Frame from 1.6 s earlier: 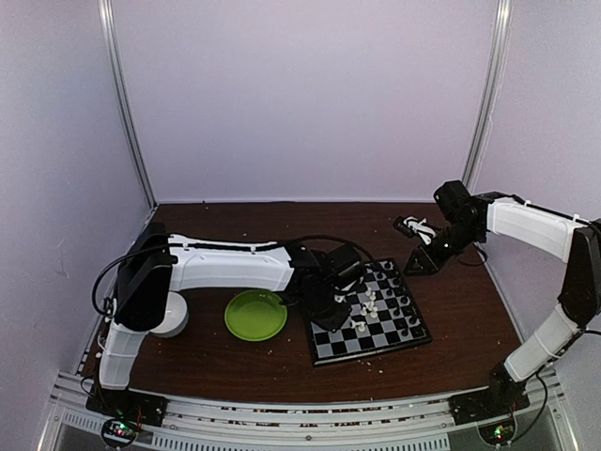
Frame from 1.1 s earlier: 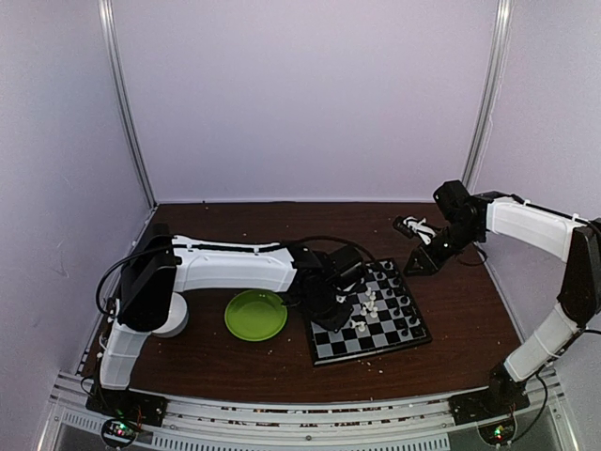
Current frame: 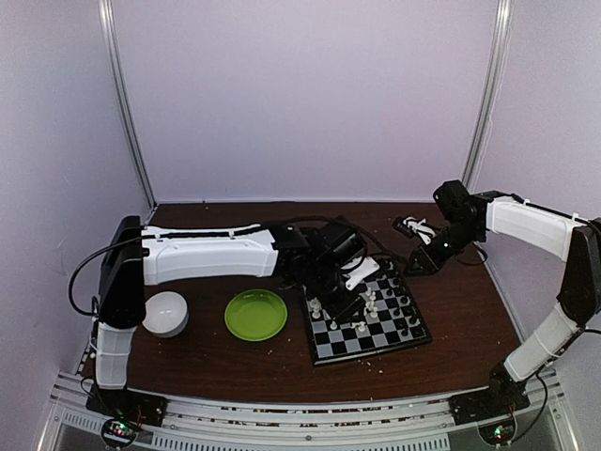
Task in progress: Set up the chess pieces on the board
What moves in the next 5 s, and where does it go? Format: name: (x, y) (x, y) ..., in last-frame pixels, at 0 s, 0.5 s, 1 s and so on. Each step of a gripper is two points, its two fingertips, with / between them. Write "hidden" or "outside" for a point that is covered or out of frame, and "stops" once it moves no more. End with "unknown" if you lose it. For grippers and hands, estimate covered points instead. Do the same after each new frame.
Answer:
white chess bishop: (355, 323) hidden hidden hidden hidden hidden (354, 267) (363, 264) hidden hidden hidden
left gripper: (342, 322)/(357, 319) (344, 326)/(356, 321) (346, 329)/(356, 323) (348, 329)/(356, 323) (351, 328)/(356, 323) (351, 309)/(355, 304) (351, 272)/(352, 267) (360, 270)/(361, 265) (361, 271)/(362, 266) (362, 272)/(363, 266) (343, 270)/(345, 262)
right gripper: (404, 272)/(408, 275) (403, 274)/(407, 277) (402, 276)/(406, 279) (402, 276)/(406, 280) (402, 277)/(405, 280) (397, 266)/(401, 270) (390, 245)/(393, 250) (375, 256)/(373, 264) (366, 261)/(365, 268) stops

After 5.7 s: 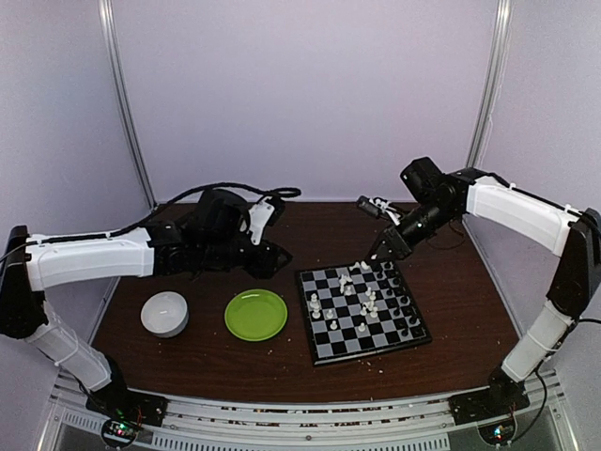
white chess bishop: (365, 265) hidden hidden (323, 335) stops
left gripper: (287, 261)/(292, 256) (254, 261)/(258, 254) (245, 260)/(249, 253) (243, 259)/(246, 252) (241, 258)/(245, 252) (241, 259)/(245, 252) (243, 262)/(247, 255) (245, 265)/(249, 258) (247, 267)/(251, 260) stops
right gripper: (365, 261)/(369, 265) (323, 299)/(329, 302) (317, 316)/(322, 319) (319, 326)/(325, 329) (319, 332)/(325, 335) (318, 331)/(324, 335) (330, 311)/(338, 315) (350, 312)/(358, 316) (356, 323)/(365, 325) (358, 325)/(365, 327) (347, 326)/(353, 328)

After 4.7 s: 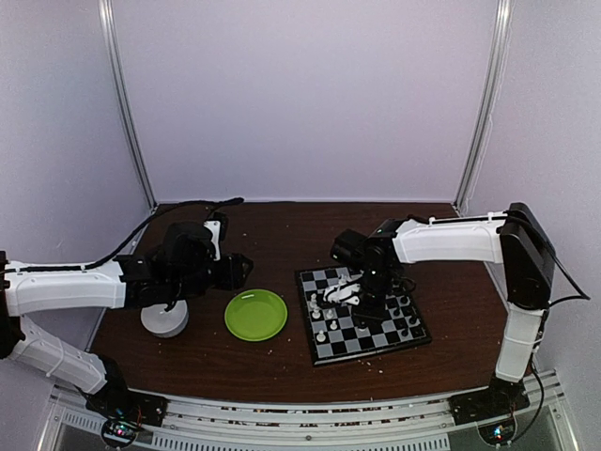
white chess pawn: (362, 327) (344, 330) (337, 335) stops
left gripper: (250, 269)/(254, 262) (249, 269)/(253, 262) (248, 268)/(252, 261) (248, 268)/(252, 261) (248, 268)/(252, 261) (247, 269)/(251, 262) (247, 270)/(251, 263) (247, 270)/(251, 263) (253, 271)/(257, 265) (260, 269)/(263, 262) (264, 270)/(268, 264)
right gripper: (359, 325)/(364, 327) (341, 328)/(347, 330) (334, 333)/(340, 335) (333, 333)/(339, 335) (332, 333)/(338, 335) (332, 333)/(339, 335) (332, 331)/(339, 334) (338, 312)/(346, 315) (373, 270)/(381, 274) (355, 264)/(363, 269) (351, 267)/(360, 269)

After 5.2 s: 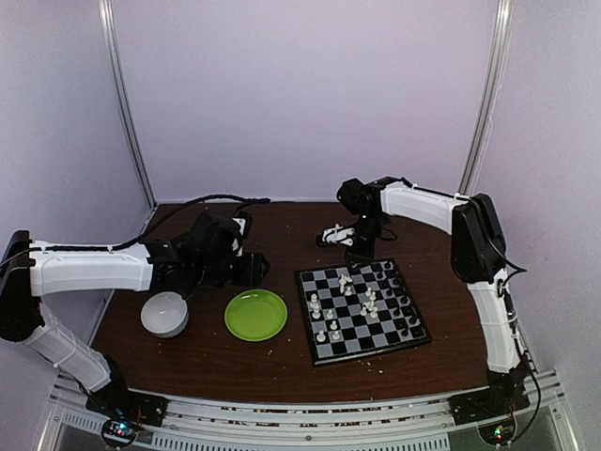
white chess rook: (355, 266) (354, 269) (354, 271) (354, 263) (354, 249) (344, 264) (339, 273) (341, 273) (332, 258) (318, 255) (306, 275)
left gripper: (266, 271)/(269, 264) (270, 273)/(273, 266) (270, 273)/(274, 267) (283, 272)/(286, 265) (304, 269)/(307, 263) (321, 269)/(322, 262) (334, 271)/(334, 264) (339, 273)/(339, 267) (332, 260)/(334, 255) (317, 258)/(322, 254) (303, 278)/(309, 275)
right gripper: (349, 268)/(359, 270) (352, 270)/(359, 273) (354, 270)/(359, 273) (355, 262)/(359, 267) (356, 249)/(359, 256) (346, 264)/(349, 270) (341, 272)/(344, 278) (341, 273)/(345, 279) (365, 288)/(370, 295) (383, 300)/(390, 307) (381, 302)/(388, 308)

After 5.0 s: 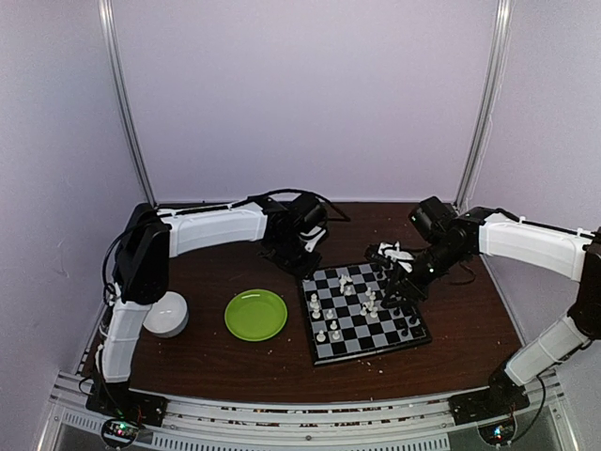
left gripper: (303, 278)/(309, 275) (303, 278)/(309, 275) (301, 274)/(311, 273) (301, 272)/(311, 270) (301, 269)/(311, 267) (283, 269)/(290, 264) (259, 269)/(264, 263) (255, 269)/(259, 262) (257, 269)/(261, 262) (260, 269)/(264, 263) (261, 270)/(266, 264)
right gripper: (381, 302)/(388, 308) (380, 303)/(387, 310) (379, 305)/(386, 312) (381, 297)/(387, 304) (382, 289)/(388, 296) (376, 286)/(383, 292) (368, 285)/(376, 289) (366, 286)/(374, 289) (366, 287)/(372, 290) (365, 286)/(370, 289) (357, 290)/(363, 293)

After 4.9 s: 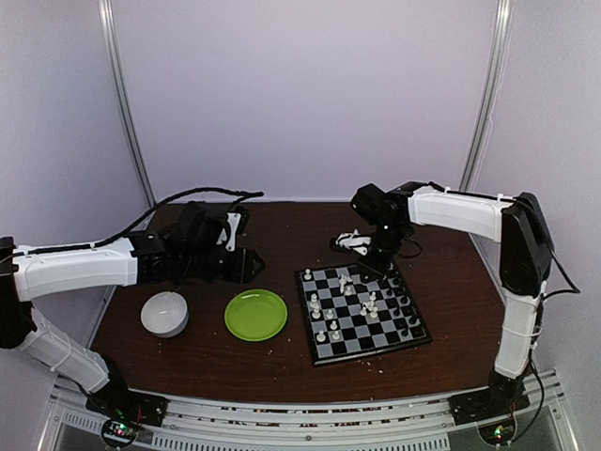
white chess pawn: (366, 280) (342, 326) (339, 343) stops
left gripper: (261, 270)/(266, 264) (262, 271)/(266, 264) (262, 271)/(267, 265) (262, 271)/(267, 265) (262, 271)/(267, 265) (262, 271)/(267, 266) (265, 273)/(269, 267) (269, 275)/(273, 268) stops
right gripper: (363, 278)/(369, 281) (339, 324)/(345, 327) (336, 341)/(342, 344) (335, 343)/(340, 346) (334, 344)/(340, 347) (335, 335)/(343, 337) (348, 301)/(356, 304) (364, 274)/(372, 278) (348, 280)/(356, 284) (344, 289)/(351, 292) (345, 290)/(351, 292)

